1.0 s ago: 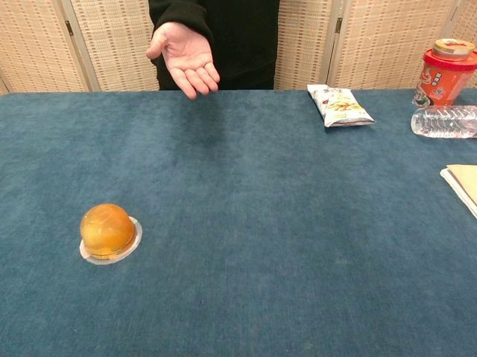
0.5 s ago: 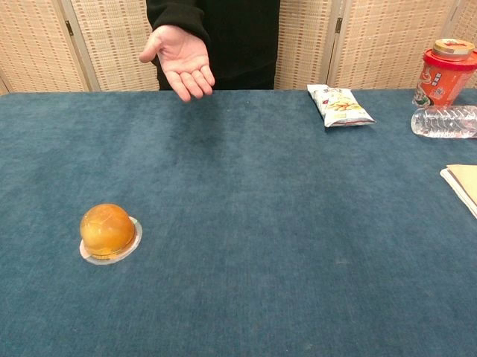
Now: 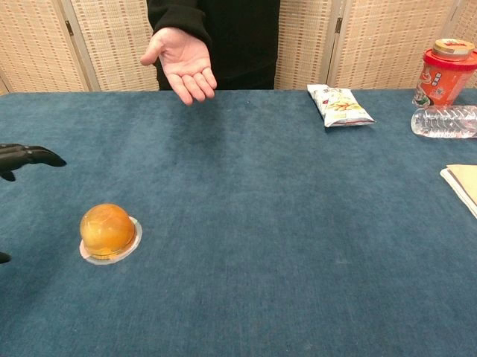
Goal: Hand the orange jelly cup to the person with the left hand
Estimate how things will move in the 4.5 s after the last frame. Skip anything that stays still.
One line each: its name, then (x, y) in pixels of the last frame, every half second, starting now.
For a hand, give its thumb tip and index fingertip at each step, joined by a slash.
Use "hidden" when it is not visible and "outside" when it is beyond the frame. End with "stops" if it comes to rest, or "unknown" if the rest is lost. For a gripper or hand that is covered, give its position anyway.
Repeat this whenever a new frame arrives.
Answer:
orange jelly cup: (110, 234) (110, 234) (108, 234) (103, 231) (103, 194) (116, 104) (150, 68) (168, 82) (176, 94) (170, 87)
left silver and black robot hand: (10, 258)/(66, 164) (62, 256)/(109, 184) (86, 259)/(123, 200) (100, 256)/(122, 213) (103, 219)/(122, 174) (118, 130)/(135, 82) (152, 91)/(167, 46) (161, 96)/(178, 54) (119, 87)/(124, 2) (19, 115)/(60, 8)
human hand on the right: (143, 62)/(189, 103) (144, 65)/(190, 106) (143, 66)/(189, 107) (140, 66)/(185, 108) (133, 75)/(176, 116) (123, 83)/(163, 124) (108, 88)/(151, 119) (100, 83)/(150, 119) (112, 95)/(164, 131) (114, 89)/(162, 123)

